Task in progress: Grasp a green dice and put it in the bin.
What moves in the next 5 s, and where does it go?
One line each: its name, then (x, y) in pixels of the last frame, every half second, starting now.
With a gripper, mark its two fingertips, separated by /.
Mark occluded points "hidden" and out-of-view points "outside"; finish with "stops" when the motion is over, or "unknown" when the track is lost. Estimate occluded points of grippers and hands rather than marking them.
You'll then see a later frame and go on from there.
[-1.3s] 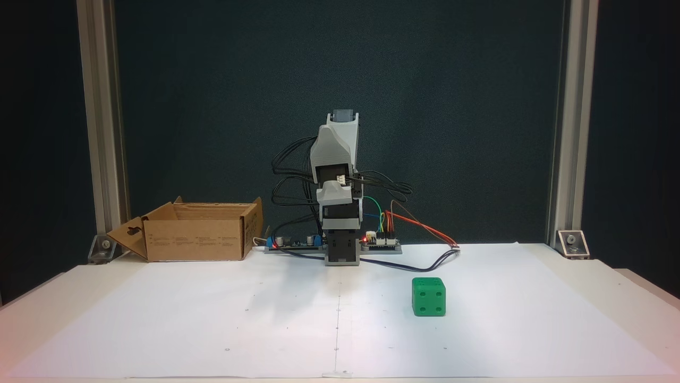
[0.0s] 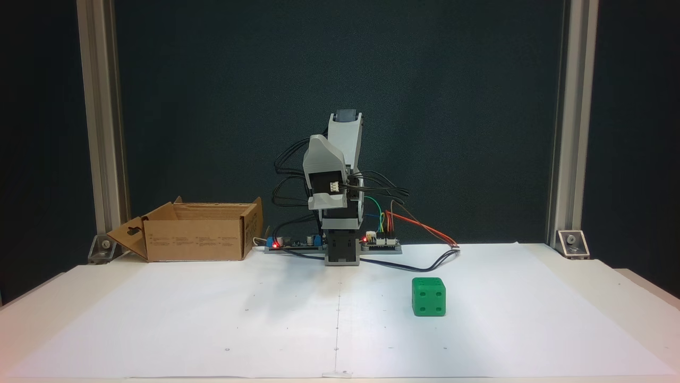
robot gripper: (317, 137)/(320, 198) (314, 152)/(318, 211) (311, 167)/(317, 224) (308, 182)/(316, 237) (356, 163)/(360, 217) (410, 176)/(397, 199) (399, 203)/(392, 201) (409, 223)/(401, 219) (418, 243)/(410, 237) (422, 261)/(415, 253) (425, 276)/(419, 266)

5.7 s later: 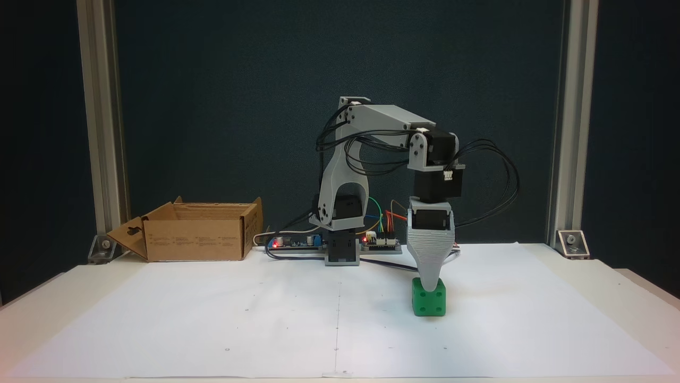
green dice: (428, 297) (428, 297) (428, 297) (428, 297) (427, 296) (395, 239) (344, 166) (297, 178) (250, 190) (212, 199) hidden
robot gripper: (429, 289)/(422, 277) (423, 302)/(419, 287) (421, 311)/(418, 295) (423, 317)/(419, 300) (422, 317)/(420, 302) (385, 254)/(396, 241) (327, 173)/(355, 164) (280, 184)/(310, 178) (233, 195)/(264, 193) (188, 197)/(222, 201) (176, 134)/(213, 164)

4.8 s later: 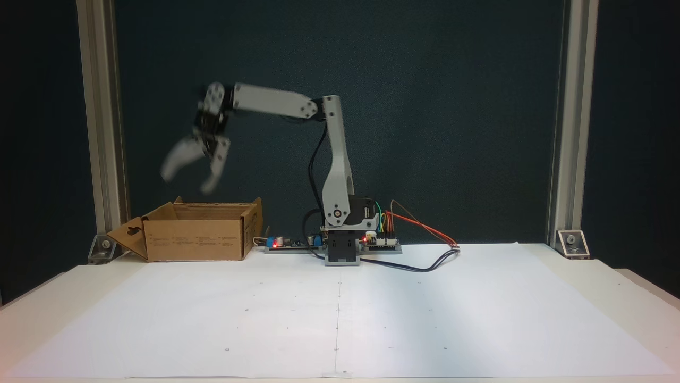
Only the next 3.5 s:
robot gripper: (166, 179)/(206, 191) (190, 66)/(223, 123) (342, 107)/(343, 170) (327, 66)/(333, 138) (331, 134)/(333, 199) (333, 150)/(333, 207) (334, 111)/(331, 166) (335, 111)/(330, 165)

